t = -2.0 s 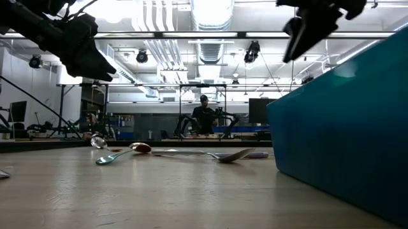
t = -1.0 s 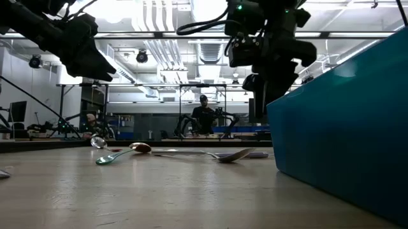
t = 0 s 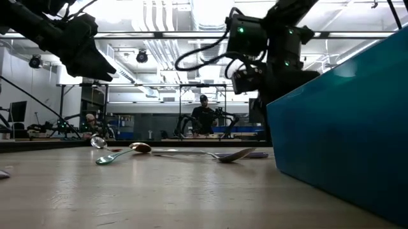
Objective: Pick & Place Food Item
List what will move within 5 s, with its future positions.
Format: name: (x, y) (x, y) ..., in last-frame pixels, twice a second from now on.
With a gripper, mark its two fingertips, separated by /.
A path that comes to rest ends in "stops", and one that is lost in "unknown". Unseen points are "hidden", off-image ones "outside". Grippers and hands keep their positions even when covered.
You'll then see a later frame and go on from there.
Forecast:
purple-handled utensil: (259, 155) (259, 155) (259, 155) (258, 155) (258, 155) (256, 150) (253, 126) (270, 96) (320, 83) (349, 75) hidden
robot's right gripper: (275, 146)/(269, 146) (272, 155)/(266, 155) (274, 161)/(269, 160) (274, 161)/(271, 160) (273, 161)/(273, 161) (275, 155)/(274, 155) (263, 133)/(263, 133) (258, 88)/(258, 88) (320, 73)/(320, 73) (400, 90)/(399, 90) outside

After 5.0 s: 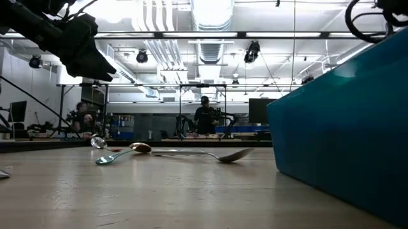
robot's right gripper: outside outside outside (340, 54)/(338, 60) (282, 58)/(285, 63) (246, 95)/(250, 96) (202, 108)/(209, 111) (200, 140)/(211, 141) (203, 160)/(214, 158) (204, 160)/(214, 158) (208, 160)/(208, 159)

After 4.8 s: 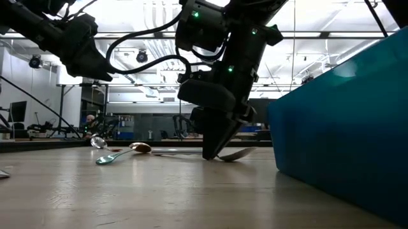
large silver spoon: (204, 154) (203, 153) (203, 143) (213, 84) (282, 42) (348, 57) hidden hidden hidden hidden hidden
robot's right gripper: (207, 160)/(210, 159) (207, 160)/(208, 160) (206, 153)/(207, 153) (215, 89)/(216, 89) (293, 45)/(292, 46) (381, 38)/(379, 39) outside outside outside outside outside/(406, 129)

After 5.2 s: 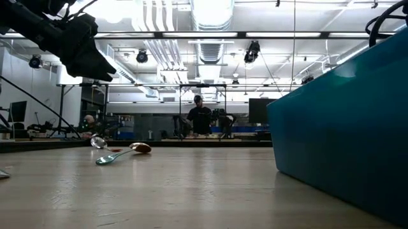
gold spoon with teal handle: (124, 153) (124, 153) (124, 153) (124, 153) (124, 153) (124, 153) (124, 153) (124, 153) (128, 153) (140, 153) (174, 153)
robot's right gripper: outside/(406, 128) (362, 67)/(356, 69) (287, 12)/(291, 23) (241, 18)/(247, 30) (178, 43)/(190, 52) (129, 87)/(144, 93) (123, 128)/(139, 132) (127, 139)/(143, 143) (131, 149)/(147, 153) (143, 152)/(159, 154) (170, 153)/(185, 152)

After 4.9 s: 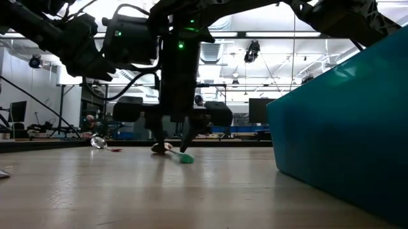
gold spoon with teal handle: (173, 153) (180, 153) (178, 153) (178, 152) (184, 135) (216, 78) (256, 20) (344, 33) hidden hidden hidden
robot's right gripper: (165, 152)/(181, 152) (163, 152)/(178, 151) (162, 151)/(174, 150) (168, 152)/(170, 152) (175, 147)/(176, 146) (202, 88)/(203, 88) (237, 29)/(237, 29) (322, 47)/(322, 47) (369, 62)/(368, 62) (392, 93)/(391, 93) (385, 111)/(383, 111)

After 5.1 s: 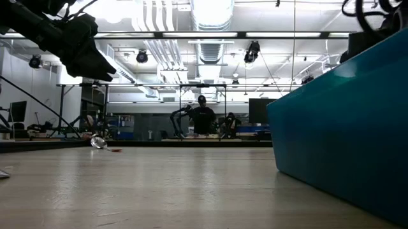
robot's right gripper: (381, 114)/(380, 114) (378, 127)/(370, 124) (381, 128)/(368, 123) (367, 95)/(355, 92) (277, 43)/(278, 45) (242, 54)/(244, 58) (239, 44)/(239, 48) (254, 36)/(254, 39) stops

